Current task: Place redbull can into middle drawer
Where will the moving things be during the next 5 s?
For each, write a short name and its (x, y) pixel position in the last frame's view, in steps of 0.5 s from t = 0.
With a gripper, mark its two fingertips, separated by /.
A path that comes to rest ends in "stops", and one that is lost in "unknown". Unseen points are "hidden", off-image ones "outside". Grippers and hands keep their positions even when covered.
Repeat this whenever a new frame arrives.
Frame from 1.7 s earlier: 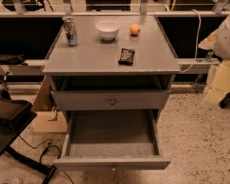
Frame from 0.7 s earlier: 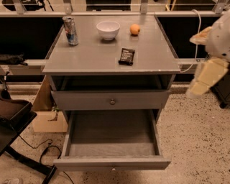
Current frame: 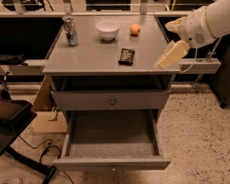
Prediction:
robot gripper: (156, 66)/(166, 25) (135, 56)/(147, 19) (121, 52)/(134, 16) (110, 48)/(124, 15) (100, 40)/(116, 14) (87, 34)/(107, 10) (76, 31)/(98, 10) (68, 31)/(90, 12) (63, 31)/(85, 13) (61, 30)/(80, 16) (60, 26)/(71, 19)

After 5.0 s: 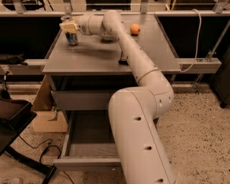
red bull can: (70, 31) (72, 26) (73, 22) (81, 16) (101, 7) (109, 4) (107, 40) (113, 82) (117, 96) (117, 102) (118, 107)
robot gripper: (60, 26)/(71, 19) (63, 21)/(73, 14) (65, 17)/(74, 9) (66, 14)/(75, 6) outside (92, 0)/(103, 0) (96, 33)/(109, 28) (104, 77)/(118, 67) (109, 92)/(122, 83) (110, 98)/(122, 90) (111, 105)/(122, 97)

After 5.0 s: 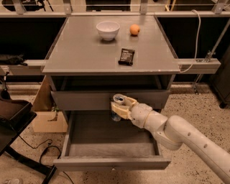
red bull can: (118, 107) (113, 112) (110, 117) (108, 123) (108, 131) (109, 134) (109, 136) (109, 136) (108, 137) (108, 138) (108, 139)
robot gripper: (111, 105)/(122, 97) (107, 111)/(116, 101) (105, 117)/(111, 107) (103, 124)/(109, 114) (104, 133)/(109, 122) (105, 136)/(110, 125) (105, 137)/(109, 126) (104, 137)/(109, 126) (106, 140)/(110, 124) (108, 146)/(112, 121) (110, 151)/(114, 118)

